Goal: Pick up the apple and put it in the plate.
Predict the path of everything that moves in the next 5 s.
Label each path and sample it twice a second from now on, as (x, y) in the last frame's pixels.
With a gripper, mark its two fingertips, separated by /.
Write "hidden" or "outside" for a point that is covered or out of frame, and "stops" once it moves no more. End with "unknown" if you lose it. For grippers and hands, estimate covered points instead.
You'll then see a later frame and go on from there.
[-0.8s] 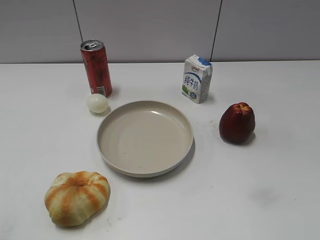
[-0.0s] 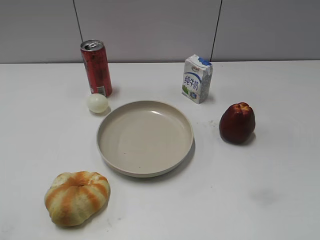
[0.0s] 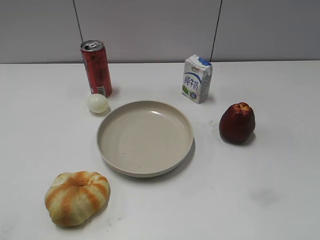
dark red apple: (237, 124) (237, 124) (237, 124) (237, 124) (214, 115) (175, 109) (160, 124) (149, 136) stops
robot's right gripper: outside outside (234, 94)/(266, 87) (224, 121)/(251, 113) (214, 109)/(240, 104) (144, 114)/(168, 104) (134, 124)/(159, 109) (177, 41)/(209, 30) (283, 99)/(318, 92) outside outside

